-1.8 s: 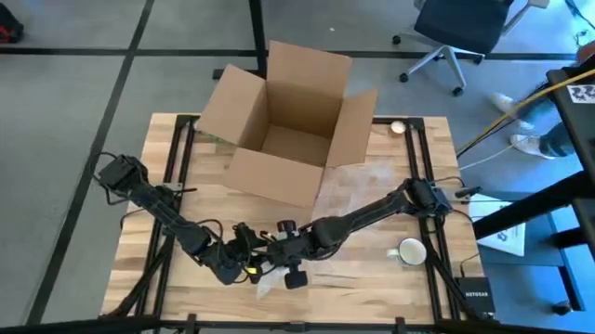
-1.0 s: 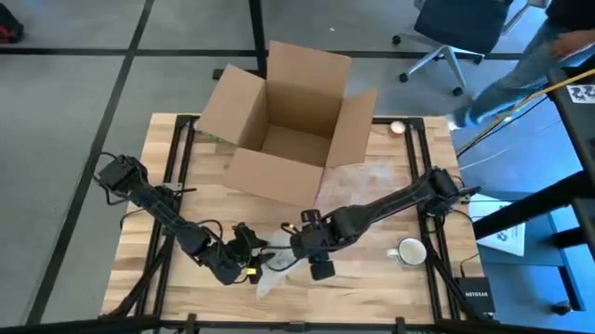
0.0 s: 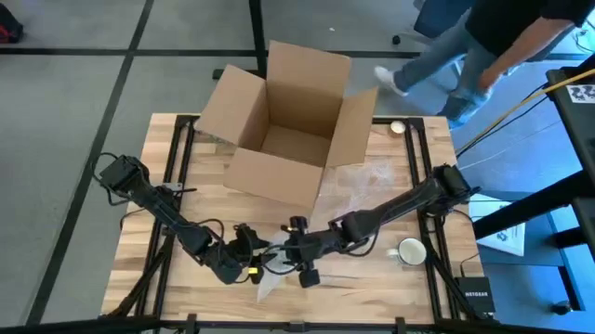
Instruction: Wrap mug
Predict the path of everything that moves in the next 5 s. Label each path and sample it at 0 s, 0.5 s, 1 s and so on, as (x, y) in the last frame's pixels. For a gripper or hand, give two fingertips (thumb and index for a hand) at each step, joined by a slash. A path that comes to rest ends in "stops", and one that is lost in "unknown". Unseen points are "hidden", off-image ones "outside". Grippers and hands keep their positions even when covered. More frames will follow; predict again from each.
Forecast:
left gripper: (272, 244)/(278, 255) (276, 241)/(280, 253) (279, 238)/(282, 250) (281, 239)/(282, 250) (278, 242)/(278, 254) (283, 249)/(281, 259) (281, 253)/(278, 263) (268, 254)/(266, 263) (269, 254)/(266, 264) (269, 255)/(267, 264) (265, 250)/(263, 259)

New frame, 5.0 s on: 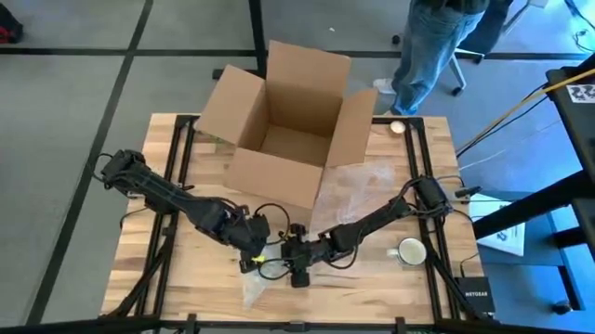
left gripper: (265, 250)/(263, 259) (271, 258)/(268, 266) (273, 257)/(271, 266) (258, 250)/(255, 261) (263, 264)/(260, 275) (271, 264)/(269, 273) stops
person's hand: outside outside outside outside outside (450, 37)/(454, 45) (461, 22)/(464, 28) (440, 19)/(443, 24) outside outside outside

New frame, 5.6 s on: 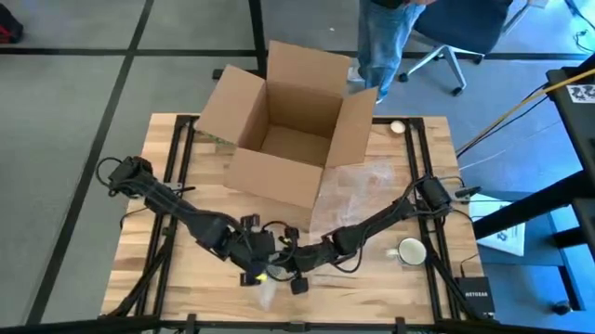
pale green mug: (274, 264) (274, 265) (274, 265) (274, 265) (272, 263) (269, 261) (266, 260) (263, 261) (261, 262) stops
bubble wrap sheet: (272, 268) (271, 267) (269, 266) (271, 266) (269, 265) (267, 265) (265, 264) (263, 263) stops
left gripper: (274, 260)/(272, 267) (263, 257)/(262, 264) (243, 265)/(243, 275) (253, 262)/(254, 270) (252, 259)/(253, 267) (251, 257)/(252, 265) (252, 256)/(253, 263) (254, 255)/(255, 262) stops
right gripper: (275, 257)/(276, 265) (274, 257)/(275, 265) (274, 257)/(275, 265) (274, 257)/(275, 265) (276, 251)/(278, 263) (277, 245)/(280, 260) (273, 245)/(276, 261) (265, 248)/(267, 263) (260, 250)/(263, 265) stops

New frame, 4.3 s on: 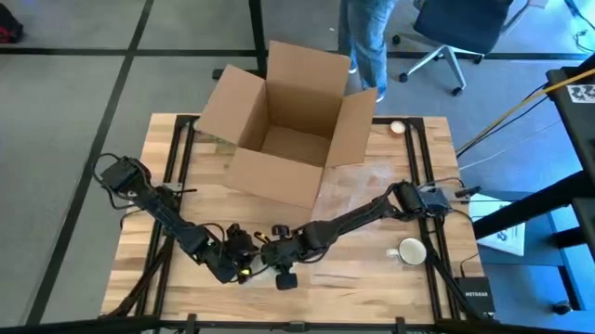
left gripper: (258, 253)/(258, 261) (258, 254)/(258, 261) (258, 254)/(258, 262) (258, 254)/(258, 262) (258, 254)/(258, 262) (258, 253)/(259, 261) (260, 252)/(260, 259) (261, 250)/(261, 258) (263, 249)/(263, 258) (258, 249)/(257, 261) (246, 249)/(244, 261)
right gripper: (259, 251)/(262, 265) (257, 251)/(260, 265) (257, 254)/(259, 265) (257, 251)/(259, 260) (256, 246)/(258, 256) (261, 251)/(263, 263) (269, 261)/(272, 275) (266, 263)/(269, 277) (260, 263)/(263, 274) stops

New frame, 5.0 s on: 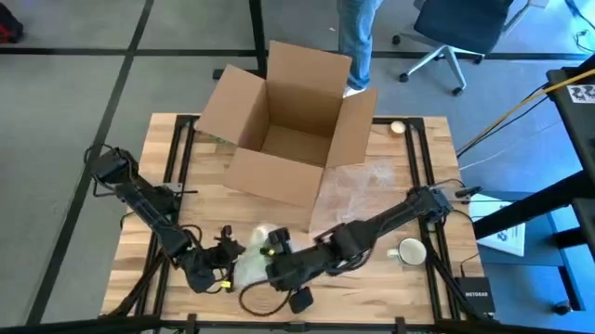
pale green mug: (254, 263) (267, 178) (278, 115) (278, 132) (277, 142) stops
bubble wrap sheet: (256, 259) (267, 175) (276, 114) (277, 132) (277, 141) stops
bubble wrap sheet: (352, 221) (352, 221) (352, 221) (352, 221) (352, 221) (352, 221) (352, 221) (352, 221) (351, 221) (349, 222) (342, 228)
left gripper: (246, 249)/(244, 261) (252, 251)/(250, 260) (255, 252)/(256, 259) (255, 250)/(256, 258) (255, 250)/(256, 258) (255, 250)/(256, 257) (256, 248)/(258, 255) (260, 243)/(261, 250) (266, 242)/(267, 249) (272, 247)/(273, 253) (275, 253)/(276, 259)
right gripper: (260, 263)/(265, 273) (269, 177)/(270, 187) (275, 113)/(272, 122) (271, 126)/(269, 137) (269, 131)/(266, 143) (274, 129)/(270, 143) (287, 184)/(288, 199) (312, 247)/(314, 262) (305, 263)/(308, 276) stops

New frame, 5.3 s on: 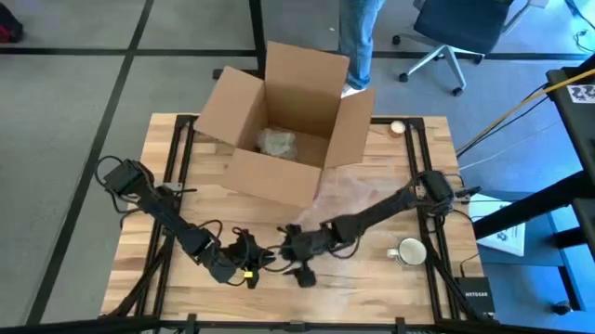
bubble wrap sheet: (333, 235) (324, 241) (314, 248) (299, 261) (295, 263) (295, 263) (295, 263) (295, 261) (296, 260) (296, 258) (290, 258)
left gripper: (275, 253)/(276, 259) (283, 259)/(284, 265) (255, 259)/(255, 265) (267, 255)/(268, 261) (249, 260)/(249, 266) (235, 249)/(236, 256) (237, 251)/(238, 258) (247, 250)/(248, 257) (259, 249)/(260, 255) (271, 247)/(272, 254) (255, 256)/(255, 262)
right gripper: (284, 250)/(285, 257) (321, 231)/(323, 242) (327, 242)/(328, 250) (323, 234)/(325, 244) (326, 232)/(327, 240) (333, 224)/(334, 236) (331, 228)/(332, 236) (333, 224)/(332, 231) (335, 217)/(334, 225) (337, 211)/(335, 218) (340, 210)/(338, 217)

